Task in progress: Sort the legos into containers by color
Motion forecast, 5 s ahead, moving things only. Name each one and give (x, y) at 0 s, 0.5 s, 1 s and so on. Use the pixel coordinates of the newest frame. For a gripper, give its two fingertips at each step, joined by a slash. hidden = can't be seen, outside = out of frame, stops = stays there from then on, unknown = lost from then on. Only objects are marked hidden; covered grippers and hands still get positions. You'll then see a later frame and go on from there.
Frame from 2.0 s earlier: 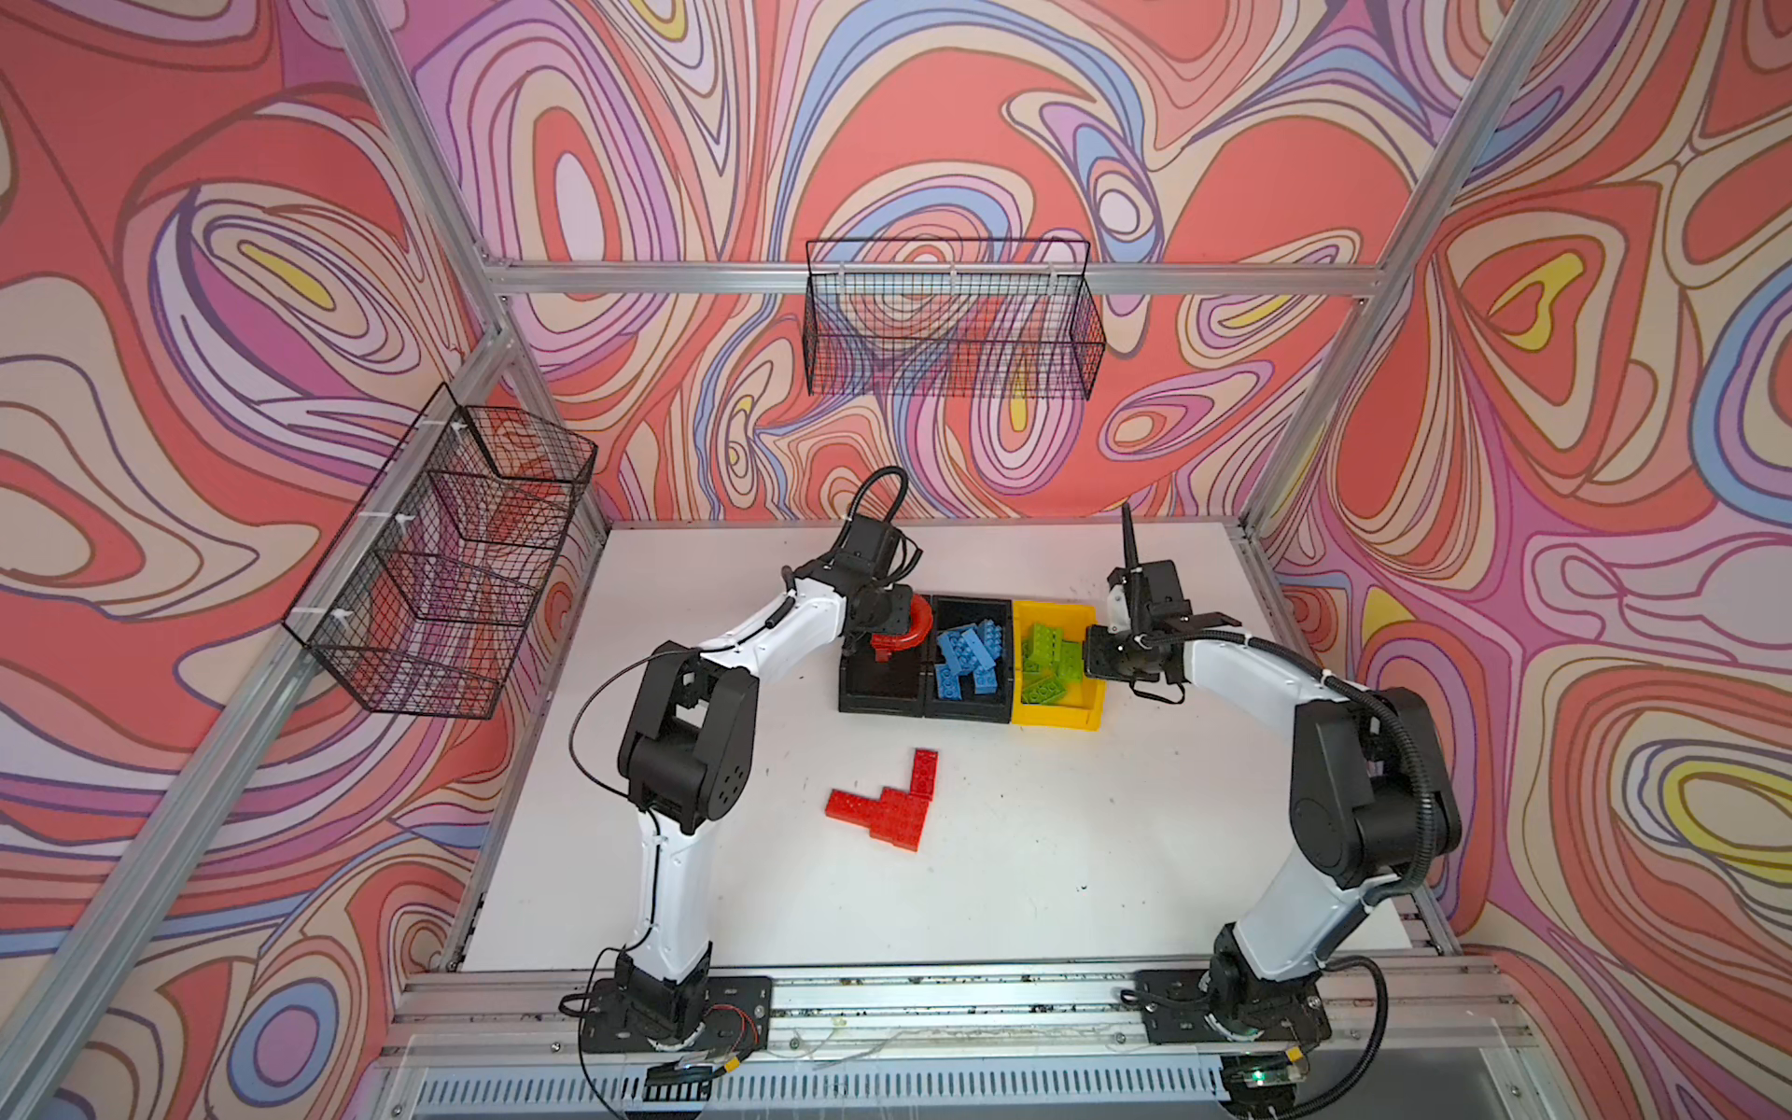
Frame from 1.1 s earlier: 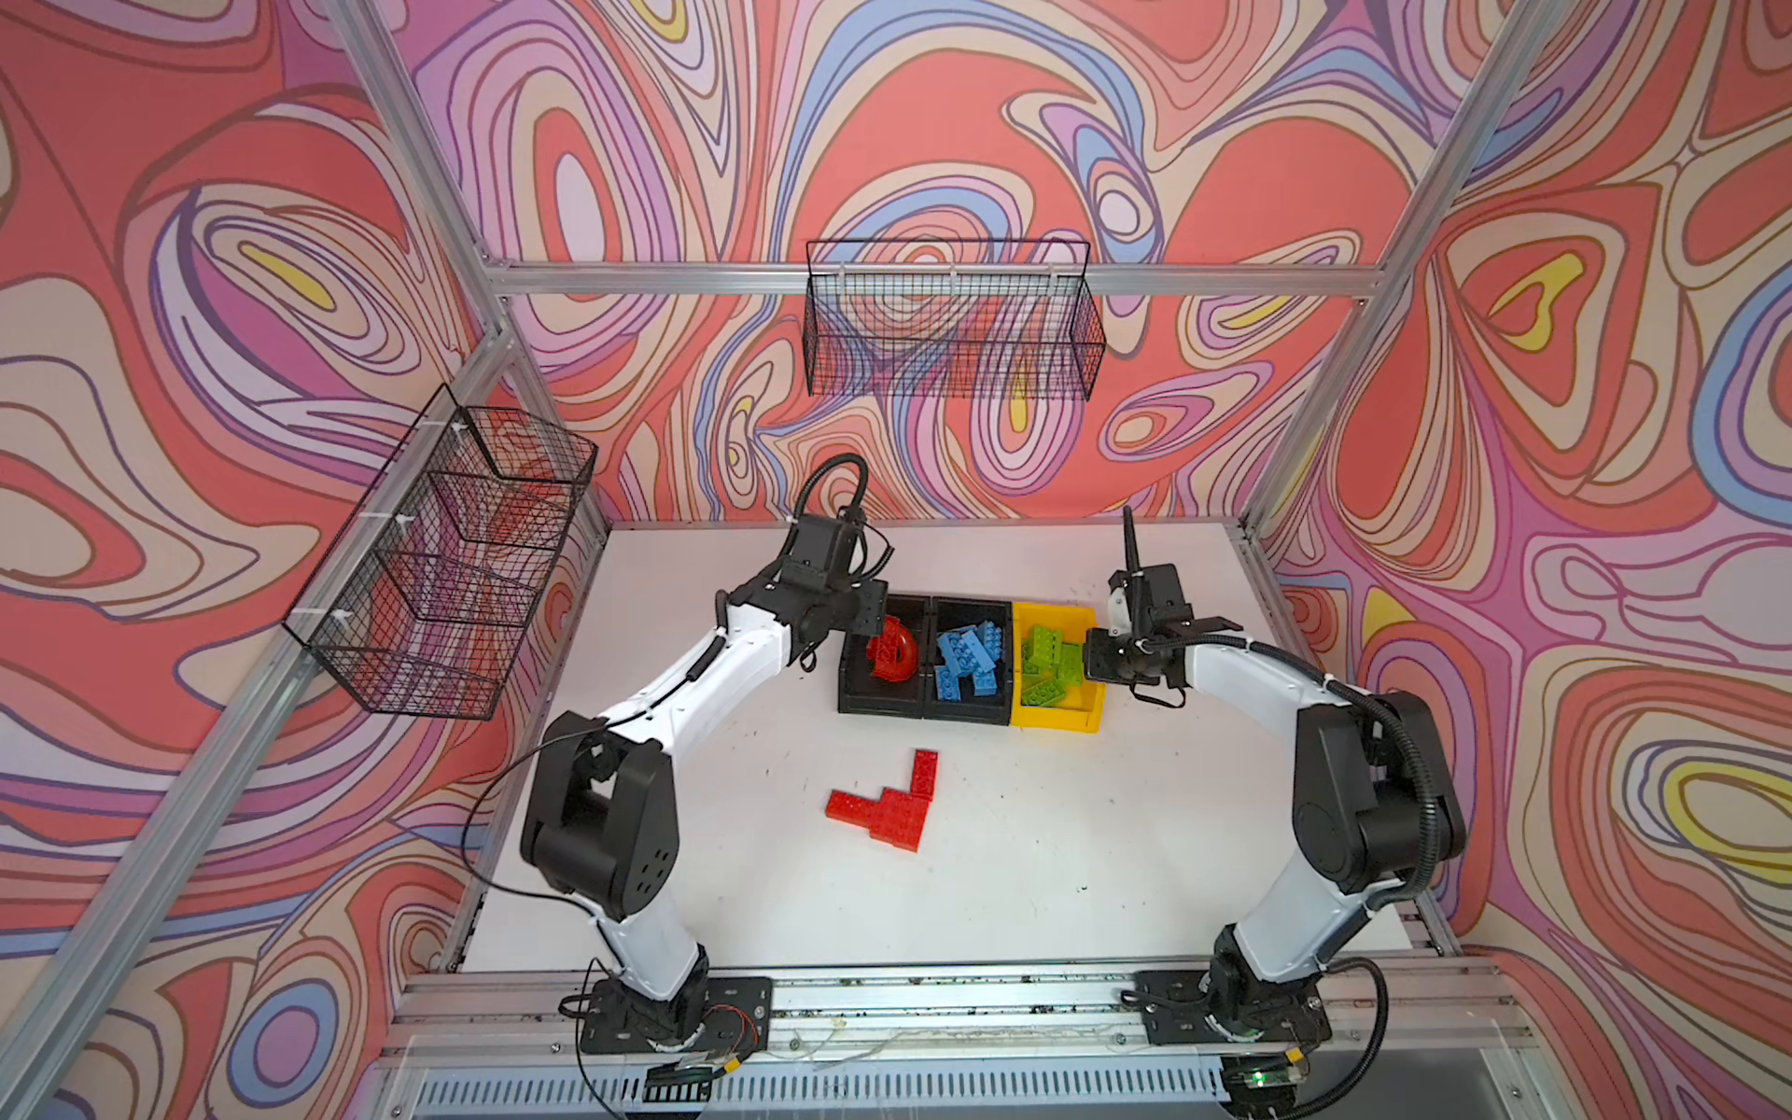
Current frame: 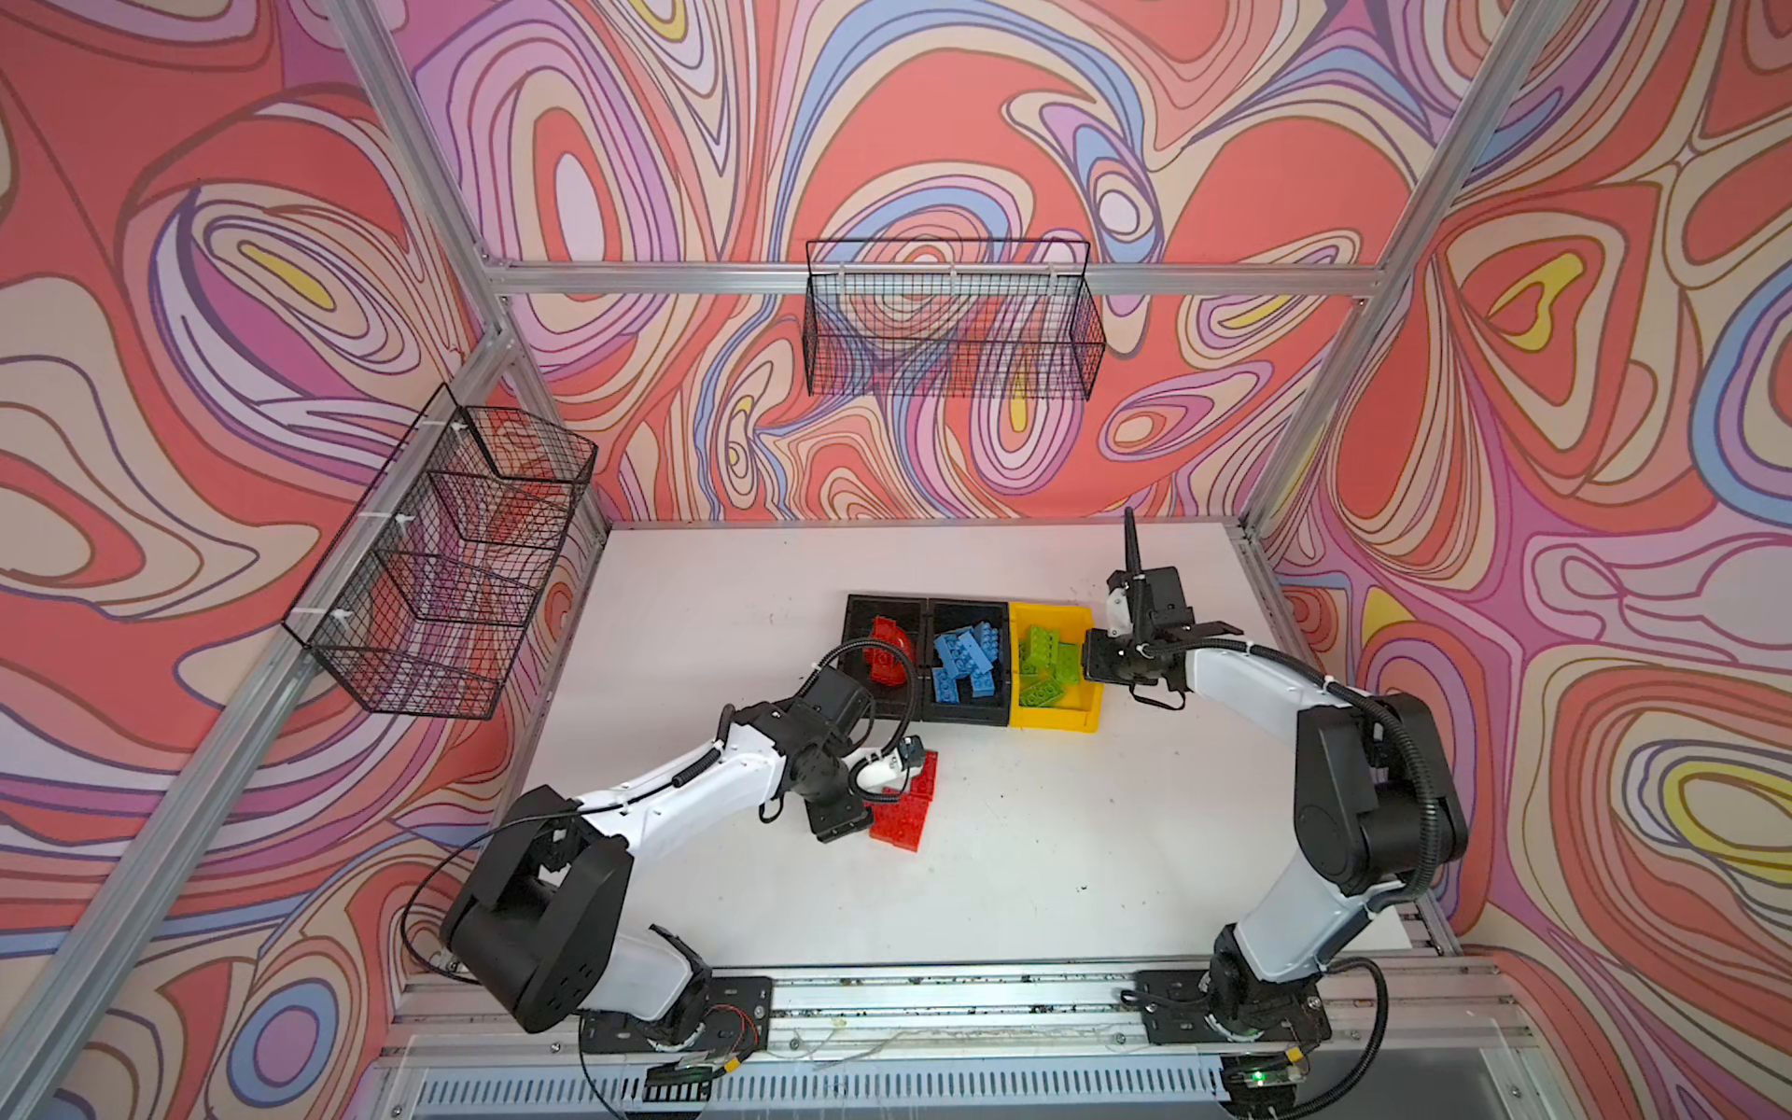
red lego brick: (888, 815) (888, 815) (888, 815) (888, 815) (888, 815) (888, 815) hidden hidden hidden hidden (902, 650)
robot's left gripper: (852, 784)/(864, 828) (849, 800)/(857, 833) (854, 743)/(864, 761) (885, 632)/(906, 640) (869, 618)/(905, 627) (864, 748)/(901, 763) (862, 802)/(897, 817) (857, 805)/(888, 817) (858, 800)/(876, 808) (874, 664)/(893, 669) (892, 625)/(922, 629)

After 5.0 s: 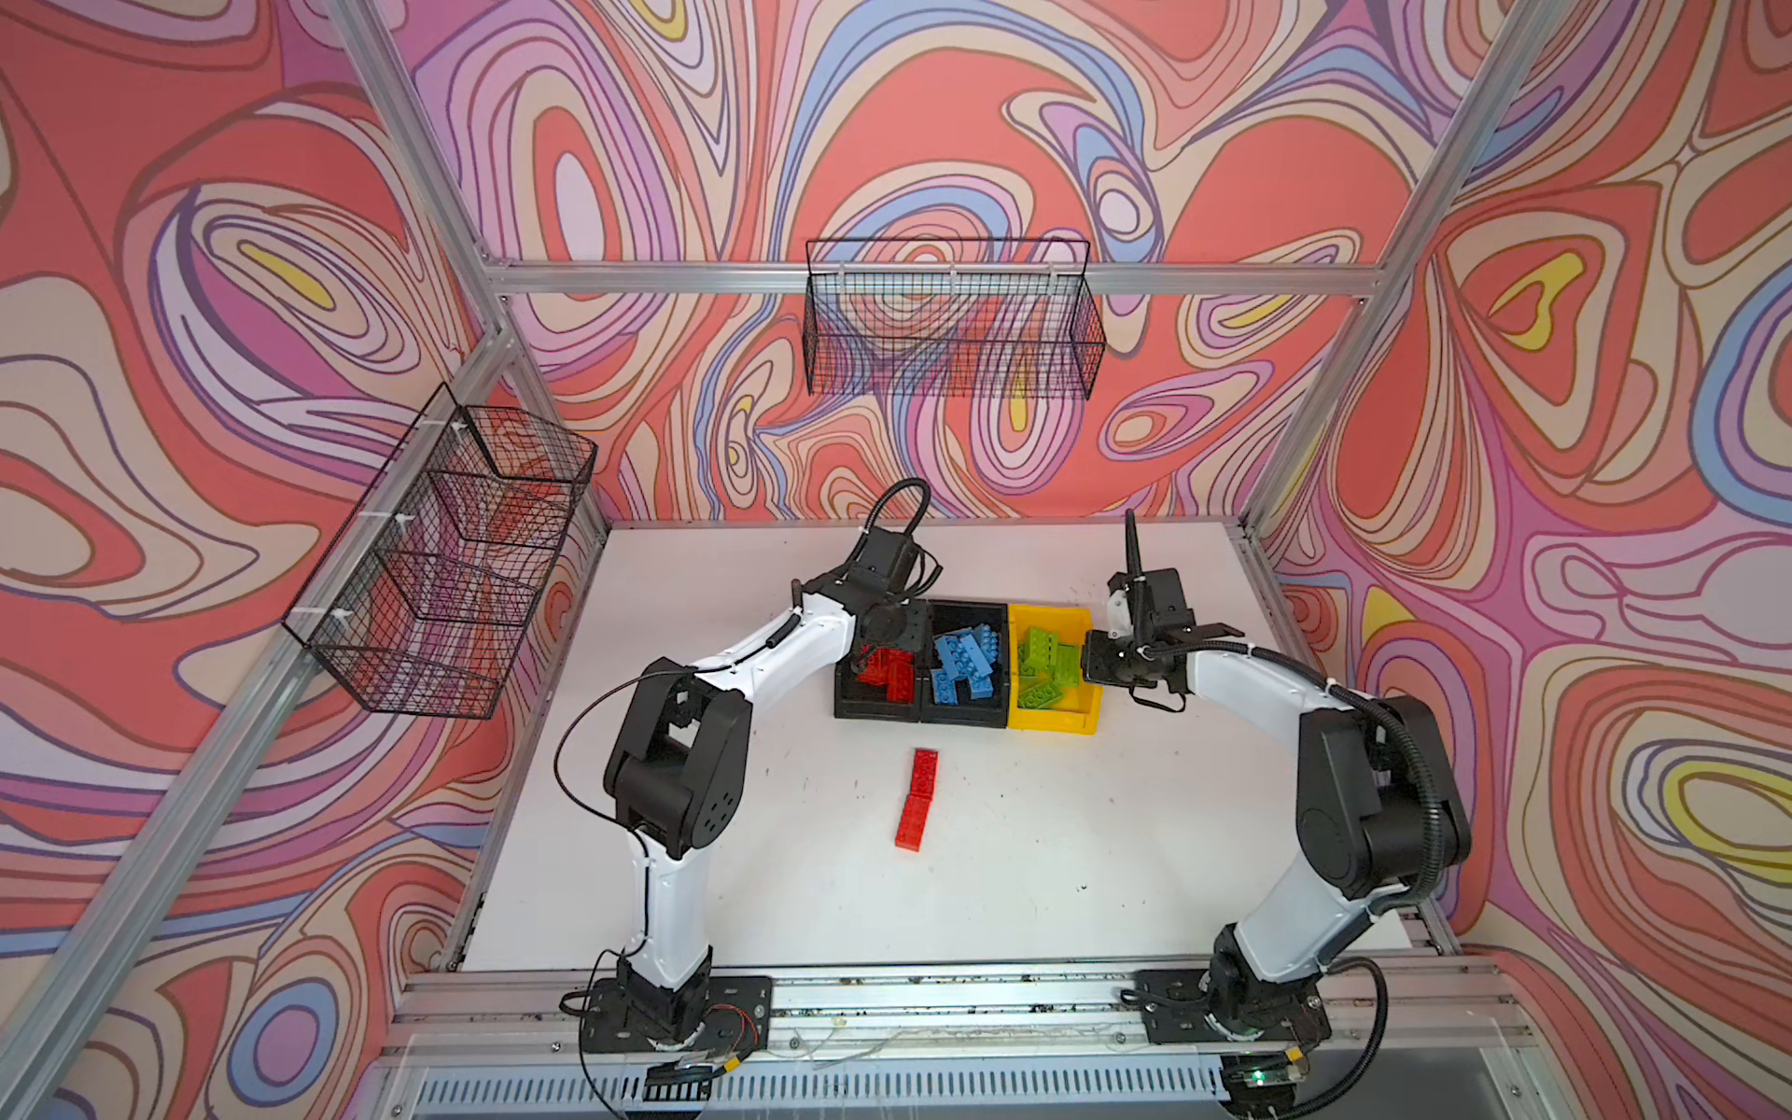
red lego brick: (910, 823) (910, 823) (910, 823) (910, 823) (904, 820) (897, 764) (889, 708) (885, 675) hidden (885, 672) (885, 672)
robot's left gripper: (891, 623)/(922, 628) (870, 648)/(903, 654) (885, 782)/(921, 793) (892, 815)/(929, 828) (897, 817)/(915, 824) (863, 713)/(883, 719) (872, 642)/(899, 648) (866, 633)/(900, 641) (896, 741)/(931, 755) (912, 766)/(948, 779) (919, 762)/(936, 769)

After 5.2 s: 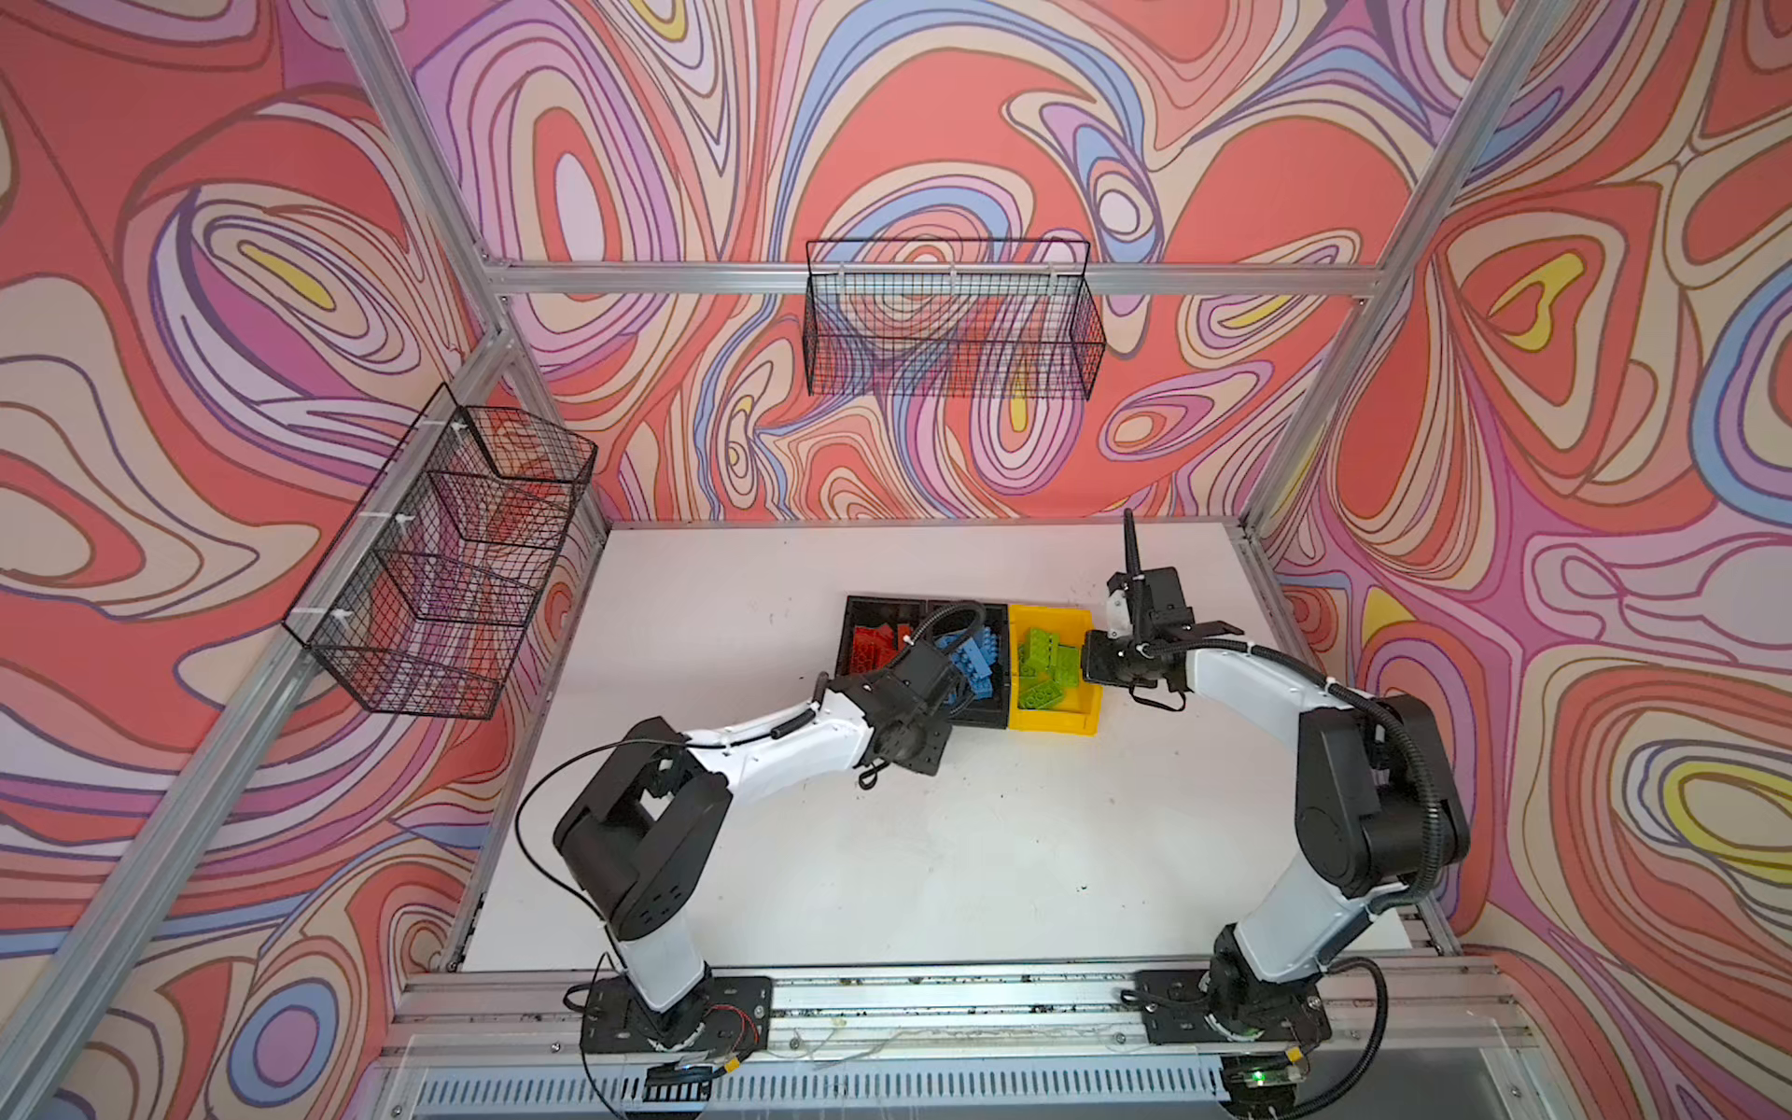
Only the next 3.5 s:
robot's left gripper: (911, 740)/(929, 746) (880, 613)/(899, 616) (889, 605)/(926, 611) (797, 566)/(849, 568) (670, 641)/(737, 629) (663, 700)/(726, 685) (673, 691)/(740, 684) (680, 680)/(745, 675)
robot's right gripper: (1084, 664)/(1087, 665) (1084, 664)/(1087, 665) (1085, 665)/(1088, 666) (1085, 665)/(1094, 667) (1105, 606)/(1142, 612) (1178, 657)/(1216, 670) (1164, 651)/(1201, 661) (1137, 648)/(1203, 660)

